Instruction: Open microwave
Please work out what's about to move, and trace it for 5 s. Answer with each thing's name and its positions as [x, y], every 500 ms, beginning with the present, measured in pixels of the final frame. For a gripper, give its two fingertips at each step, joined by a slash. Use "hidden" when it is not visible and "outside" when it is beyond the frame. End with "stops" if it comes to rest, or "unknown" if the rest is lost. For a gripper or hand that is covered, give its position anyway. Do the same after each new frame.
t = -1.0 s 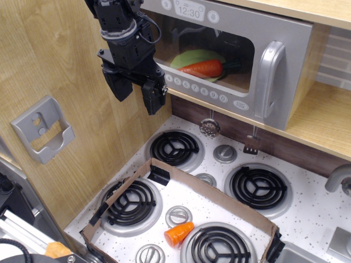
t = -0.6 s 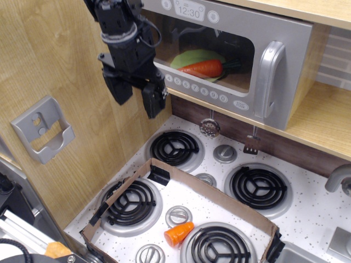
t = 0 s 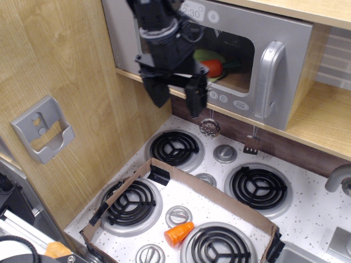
grey microwave door: [202, 53] [202, 53] [202, 53] [202, 53] [202, 53] [199, 57] [196, 60] stops
black robot gripper: [160, 107]/[195, 117] [197, 103]/[236, 115] [233, 100]/[276, 113] [239, 84]/[278, 96] [248, 90]/[269, 97] [238, 98]/[261, 105] [216, 101]/[259, 113] [211, 134]/[263, 145] [266, 153]/[319, 168] [313, 137]/[349, 154] [346, 120]/[350, 134]

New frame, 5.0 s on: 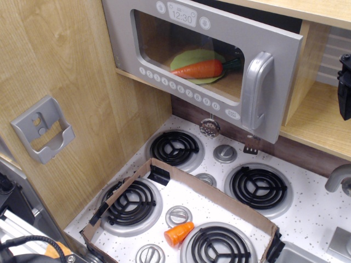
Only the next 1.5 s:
grey microwave door: [196, 60] [190, 64] [179, 71] [168, 78]
black robot gripper: [346, 120]/[350, 134] [314, 118]/[332, 143] [270, 124]/[299, 155] [237, 114]/[273, 145]

